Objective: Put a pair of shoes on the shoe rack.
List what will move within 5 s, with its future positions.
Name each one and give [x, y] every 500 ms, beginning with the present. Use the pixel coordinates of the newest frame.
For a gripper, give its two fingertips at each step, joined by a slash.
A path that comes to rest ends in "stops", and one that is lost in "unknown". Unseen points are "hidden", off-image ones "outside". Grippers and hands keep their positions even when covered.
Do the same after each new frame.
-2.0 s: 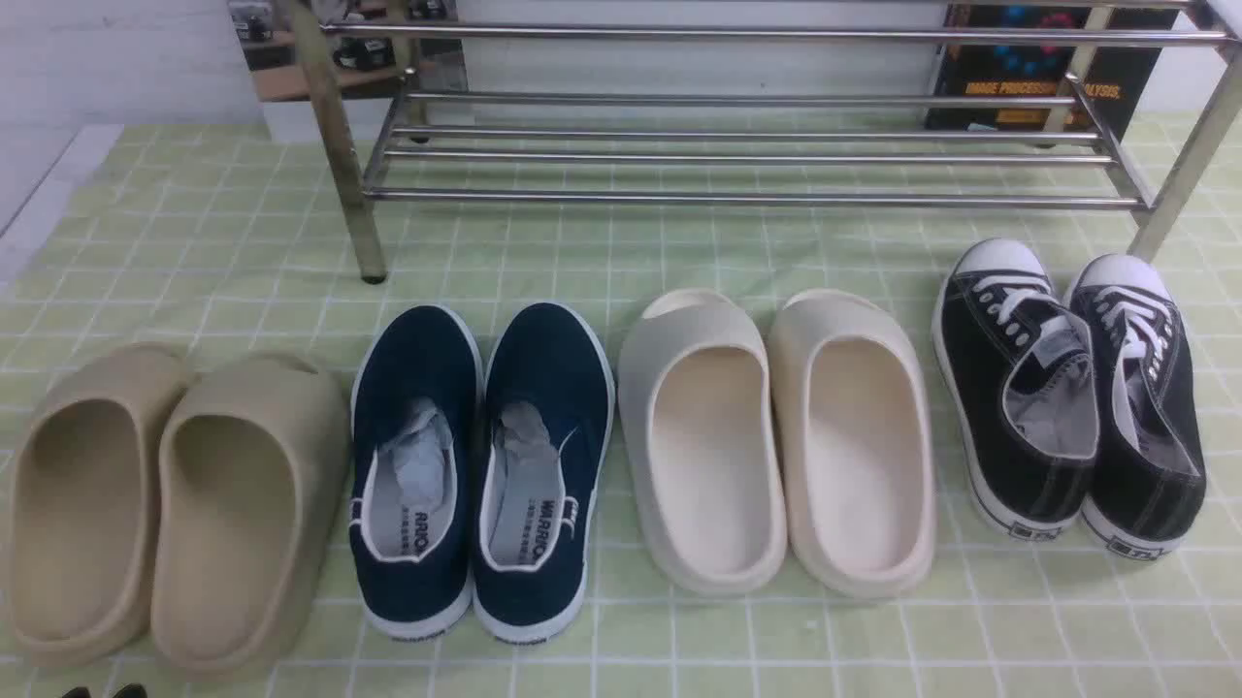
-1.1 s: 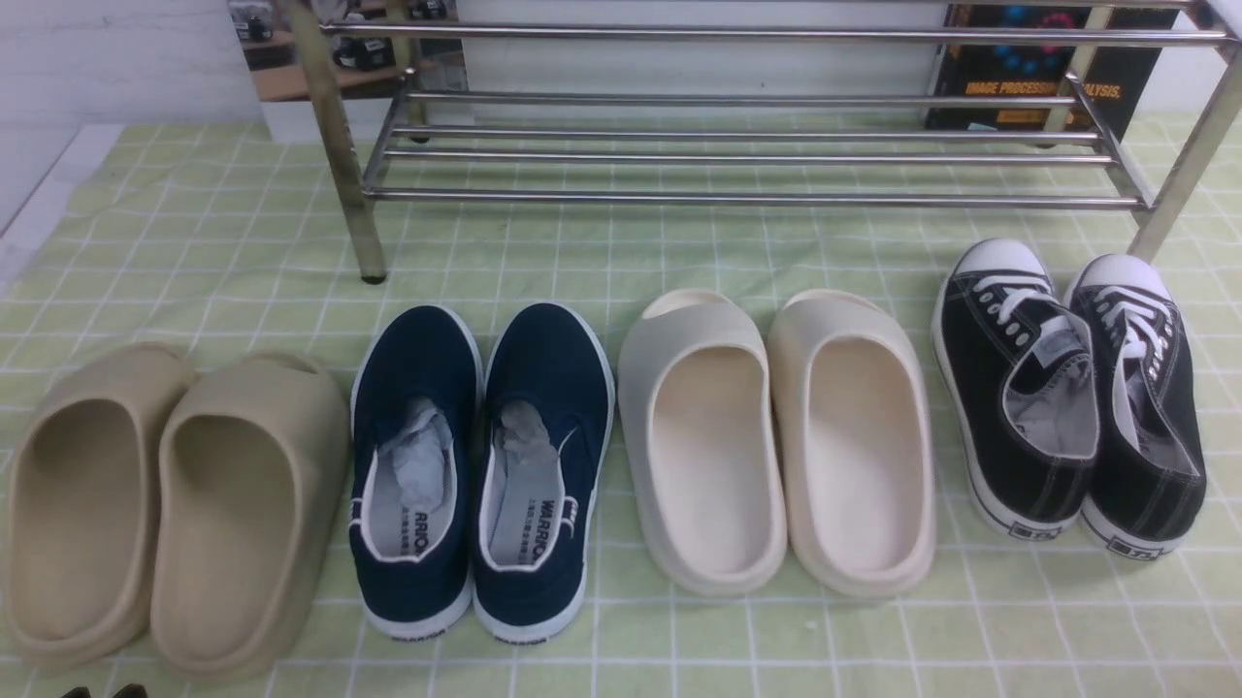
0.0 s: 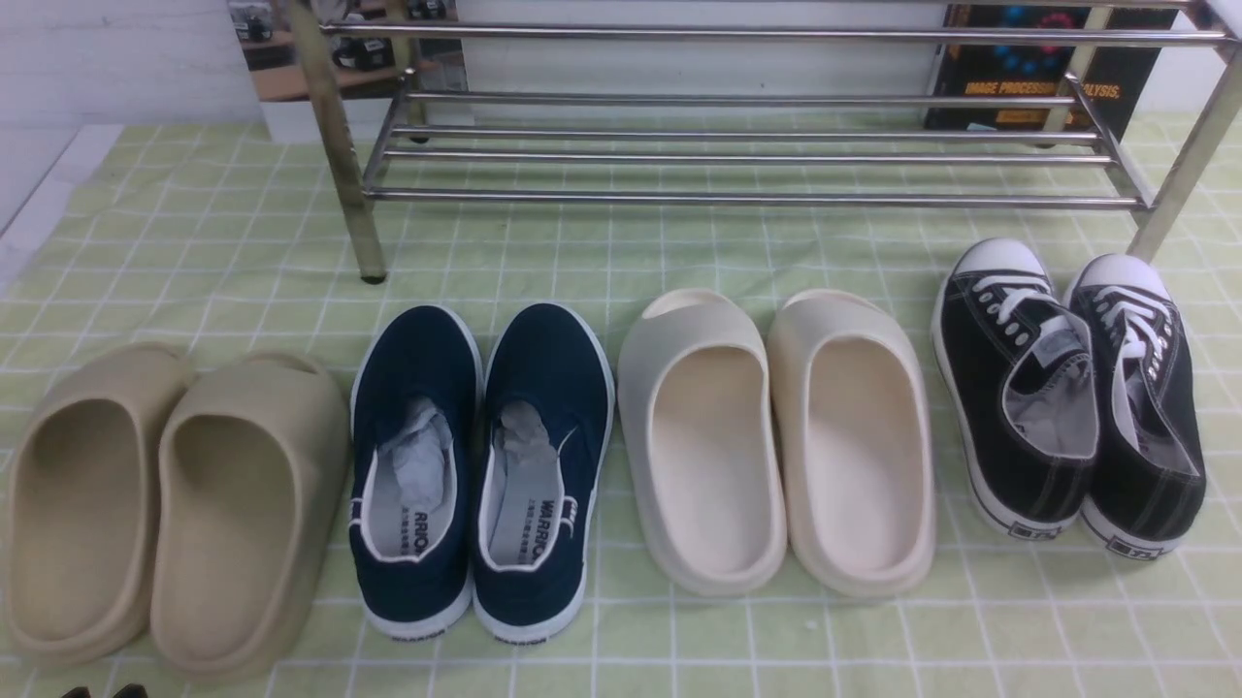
black lace-up canvas sneaker: [1017, 388] [1017, 388] [1017, 388] [1023, 336] [1018, 278] [968, 193] [933, 147] stops
black lace-up canvas sneaker: [1135, 405] [1135, 405] [1135, 405] [1138, 406] [1141, 407] [1141, 407] [1141, 407] [1141, 407] [1141, 407] [1151, 396] [1111, 306]
robot's right gripper: outside [1176, 372]/[1195, 370] [972, 424]/[1041, 413] [966, 447]/[976, 446] [981, 336]/[985, 335] [903, 216]/[907, 215] [876, 176]/[907, 170] [932, 134]/[1016, 120] [1082, 418]/[1170, 412] [1133, 432]/[1136, 431] [1109, 243]/[1111, 242]

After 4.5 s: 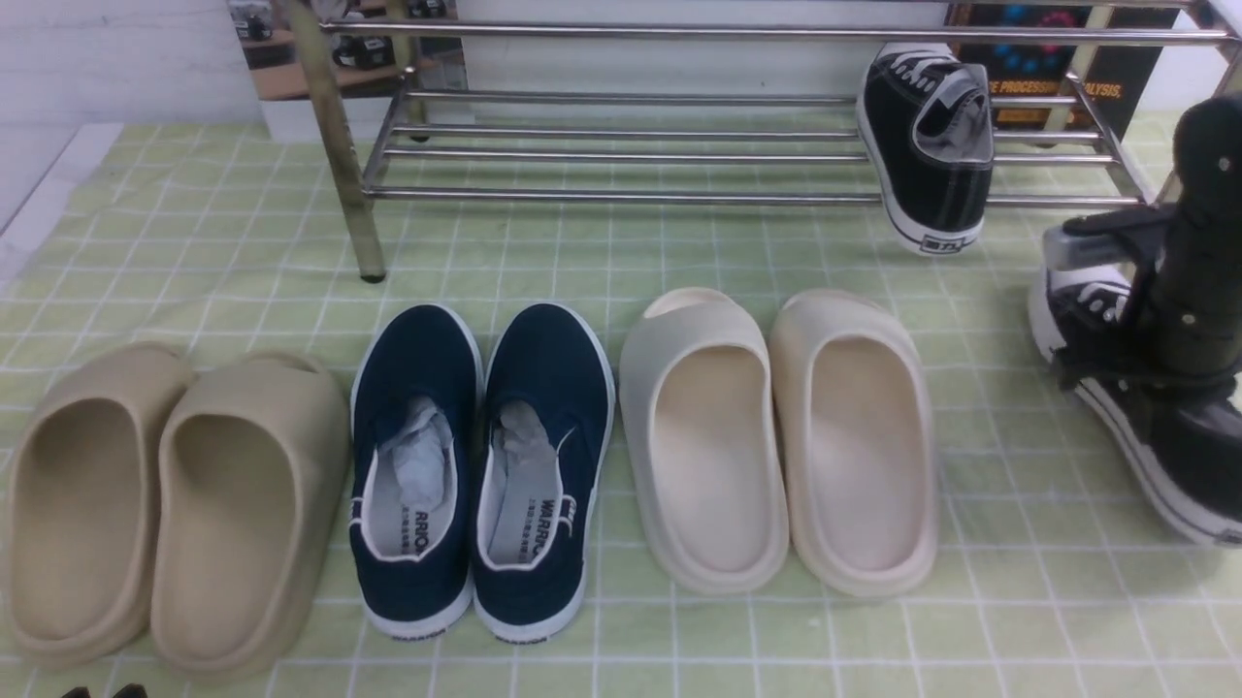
black lace-up canvas sneaker: [1151, 396] [1111, 306] [1072, 217] [1056, 151] stops
robot's right gripper: [1133, 432]/[1136, 431] [1109, 243]/[1111, 242] [1015, 183]/[1017, 183] [999, 157]/[1028, 153] [1061, 162]/[1109, 153] outside outside outside outside outside outside

